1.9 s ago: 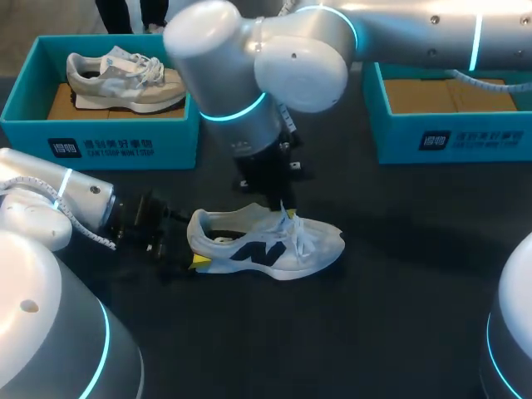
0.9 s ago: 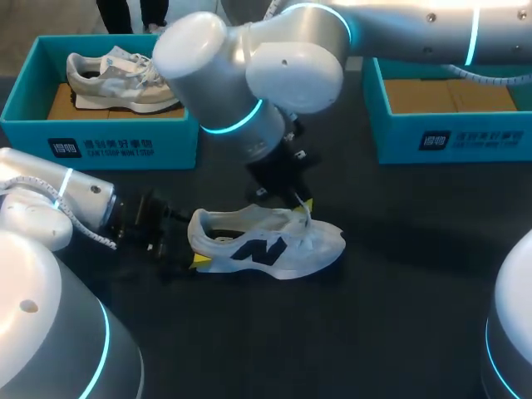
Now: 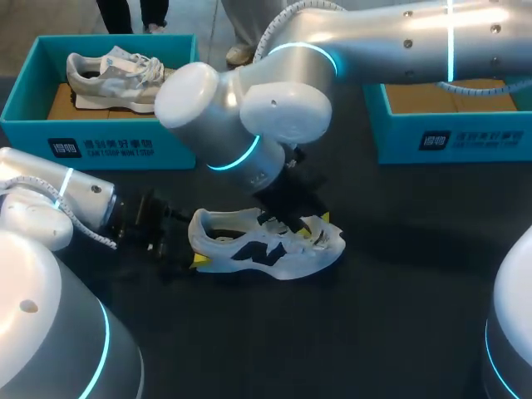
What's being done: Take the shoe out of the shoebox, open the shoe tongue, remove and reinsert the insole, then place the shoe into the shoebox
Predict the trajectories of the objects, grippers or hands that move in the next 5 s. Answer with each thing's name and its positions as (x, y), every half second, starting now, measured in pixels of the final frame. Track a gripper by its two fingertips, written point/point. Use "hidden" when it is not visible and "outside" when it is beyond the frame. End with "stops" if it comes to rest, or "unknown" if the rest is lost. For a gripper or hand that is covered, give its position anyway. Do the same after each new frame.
robot's right gripper: (311, 231)/(325, 222) (304, 232)/(337, 215) (296, 219)/(336, 198) (276, 203)/(315, 176) (254, 200)/(262, 189) (233, 213)/(233, 213) (225, 221)/(225, 221) (225, 221)/(225, 221) (233, 221)/(233, 221) (238, 228)/(238, 228) (245, 241)/(245, 241)

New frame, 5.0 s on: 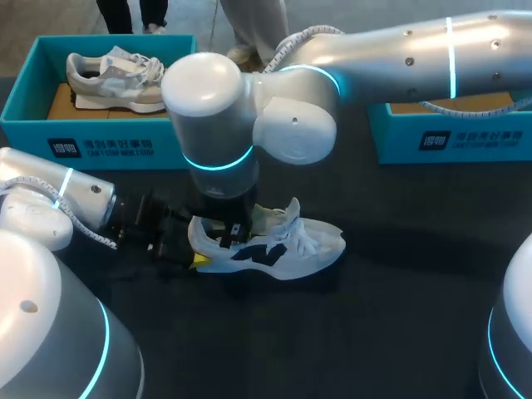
black insole: (263, 244) (263, 244) (263, 244) (263, 244) (264, 244) (266, 244) (267, 243) (270, 240) (272, 235) (271, 227) (266, 220)
robot's right gripper: (245, 241)/(245, 241) (250, 236)/(250, 236) (243, 245)/(249, 227) (244, 253)/(248, 236) (245, 256)/(248, 247) (248, 255)/(248, 253) (253, 253)/(253, 251) (262, 239)/(263, 237) (269, 224)/(270, 223) (262, 212)/(263, 210) (253, 206)/(254, 204)

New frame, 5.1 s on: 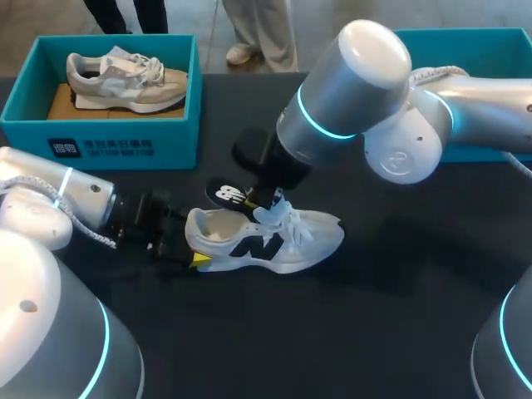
black insole: (265, 219) (252, 215) (242, 214) (240, 215) (241, 214) (241, 214) (241, 214) (241, 214) (241, 214) (237, 207) (231, 195)
robot's right gripper: (251, 204)/(251, 202) (233, 200)/(234, 198) (222, 194)/(223, 192) (217, 201)/(223, 186) (231, 199)/(237, 181) (234, 202)/(236, 190) (228, 206)/(230, 197) (221, 210)/(223, 204) (219, 211)/(221, 207) (221, 205)/(221, 204) (212, 183)/(212, 183)

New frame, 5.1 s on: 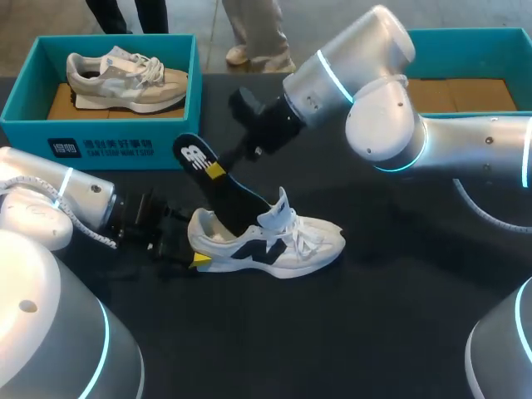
black insole: (230, 193) (221, 165) (217, 140) (218, 136) (224, 120) (235, 95) (246, 74) (262, 64) (280, 64) (288, 70) (290, 71)
robot's right gripper: (209, 174)/(210, 174) (199, 140)/(200, 139) (198, 114)/(199, 113) (199, 113)/(199, 113) (206, 98)/(206, 98) (219, 66)/(219, 66) (230, 35)/(230, 35) (246, 18)/(246, 18) (262, 22)/(262, 22) (271, 23)/(271, 23) (273, 25)/(273, 25)

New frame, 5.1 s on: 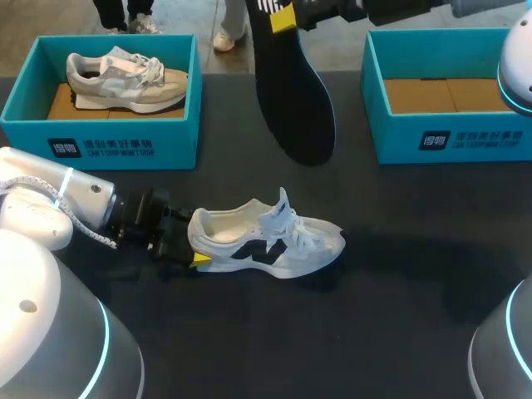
black insole: (290, 72) (307, 67) (323, 63) (340, 59) (343, 85) (346, 111) (348, 116) stops
robot's left gripper: (213, 230)/(209, 258) (213, 230)/(209, 258) (213, 230)/(209, 258) (213, 230)/(209, 258) (213, 230)/(209, 258) (213, 230)/(209, 258) (213, 230)/(209, 258) (213, 230)/(209, 258) (214, 226)/(209, 261) (201, 220)/(197, 256) (195, 216)/(188, 254)
robot's right gripper: (272, 25)/(273, 25) (293, 14)/(293, 14) outside outside (334, 31)/(335, 32) (337, 59)/(337, 60) (340, 61)/(340, 62) stops

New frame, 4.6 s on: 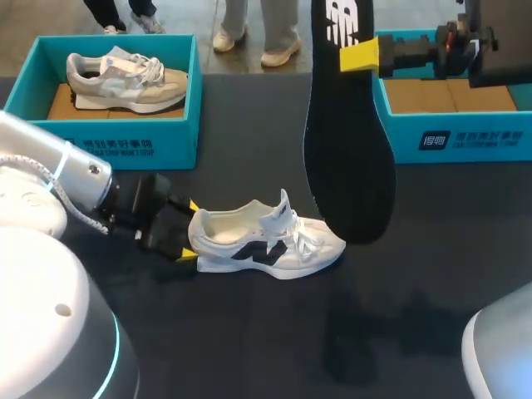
robot's left gripper: (199, 217)/(194, 254) (195, 215)/(187, 253) (194, 209)/(185, 247) (194, 205)/(186, 243) (197, 202)/(189, 240) (200, 203)/(195, 242) (204, 204)/(200, 242) (220, 192)/(217, 230) (249, 193)/(246, 228) (256, 198)/(255, 230) (257, 212)/(256, 228)

